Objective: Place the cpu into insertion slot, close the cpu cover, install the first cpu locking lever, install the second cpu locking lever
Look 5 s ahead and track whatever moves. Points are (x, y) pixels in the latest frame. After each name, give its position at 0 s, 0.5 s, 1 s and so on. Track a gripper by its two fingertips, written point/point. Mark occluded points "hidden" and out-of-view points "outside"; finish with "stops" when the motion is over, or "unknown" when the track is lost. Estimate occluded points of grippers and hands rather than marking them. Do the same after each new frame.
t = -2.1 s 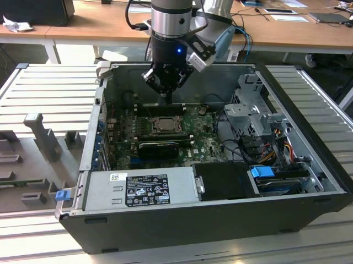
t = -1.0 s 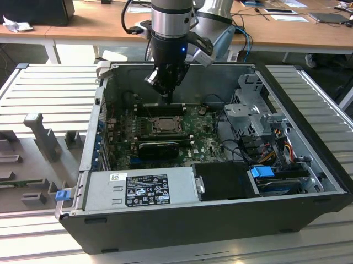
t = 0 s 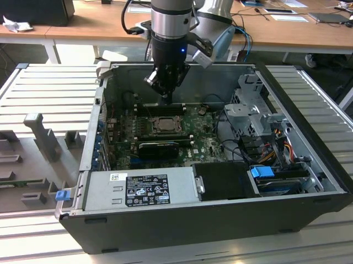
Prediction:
gripper: (167, 104)/(167, 104) (167, 104)/(167, 105) (167, 105)/(167, 105) (167, 105)/(167, 105) (167, 105)/(167, 105) (167, 105)/(167, 105) (164, 106)/(164, 106) (156, 106)/(156, 106) (148, 108)/(147, 108) (145, 109)/(144, 109) (141, 109)/(141, 109)

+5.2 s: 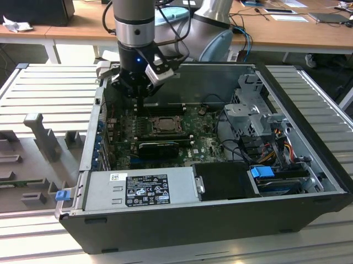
hooked metal CPU locking lever: (147, 109) (147, 109) (147, 109) (148, 109) (152, 109) (156, 110) (160, 111) (163, 112) stops
gripper: (141, 109)/(141, 109) (140, 109)/(140, 109) (140, 109)/(139, 109) (139, 106)/(139, 106) (140, 106)/(140, 106) (145, 106)/(145, 106) (155, 106)/(155, 106) (161, 103)/(161, 103) (162, 107)/(162, 107) stops

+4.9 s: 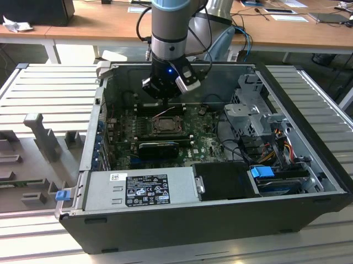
gripper: (165, 108)/(165, 108) (166, 108)/(166, 108) (167, 109)/(167, 109) (169, 110)/(169, 110) (170, 112)/(170, 112) (171, 114)/(171, 114) stops

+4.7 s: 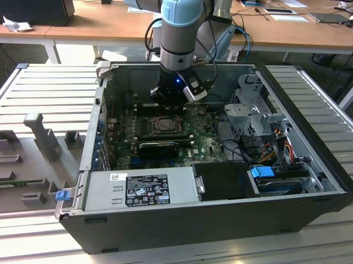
gripper: (171, 115)/(171, 115) (171, 115)/(171, 115) (171, 116)/(171, 116) (171, 117)/(171, 117) (171, 116)/(171, 116) (171, 111)/(171, 111) (169, 108)/(169, 108) stops

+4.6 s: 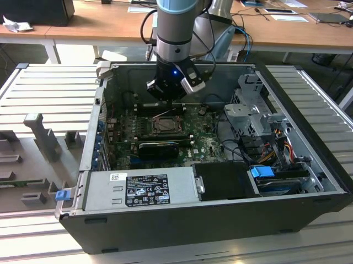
gripper: (168, 109)/(168, 109) (169, 110)/(169, 110) (170, 110)/(169, 111) (170, 112)/(170, 112) (170, 113)/(170, 113) (170, 114)/(170, 114) (170, 116)/(170, 116) (170, 117)/(170, 117) (171, 116)/(170, 116) (171, 112)/(171, 112) (171, 112)/(171, 112)

